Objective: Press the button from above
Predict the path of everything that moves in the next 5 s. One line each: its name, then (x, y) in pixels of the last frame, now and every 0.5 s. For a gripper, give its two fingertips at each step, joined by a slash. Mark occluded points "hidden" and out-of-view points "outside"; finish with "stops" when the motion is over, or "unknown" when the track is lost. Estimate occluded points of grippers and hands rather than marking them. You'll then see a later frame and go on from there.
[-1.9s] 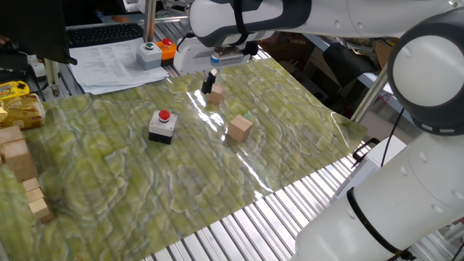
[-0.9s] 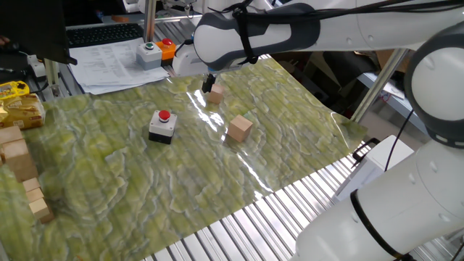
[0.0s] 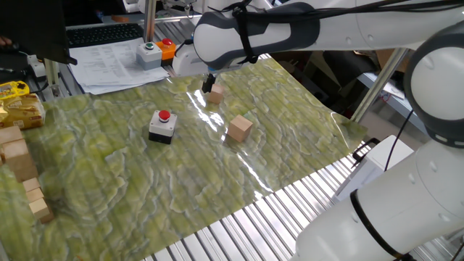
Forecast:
robot gripper: (204, 93)/(208, 92) (204, 91)/(208, 91) (196, 77)/(201, 76) (190, 71)/(194, 71) (185, 72)/(190, 71) (183, 80)/(187, 79) stops

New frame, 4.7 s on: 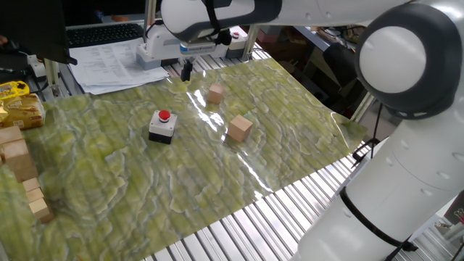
robot gripper: (183, 81)/(187, 80) (180, 83)/(184, 82) (177, 85)/(181, 84) (174, 87)/(178, 86) (167, 92)/(171, 91) (165, 97)/(169, 96) (165, 106)/(169, 105) (164, 113)/(168, 112) stops

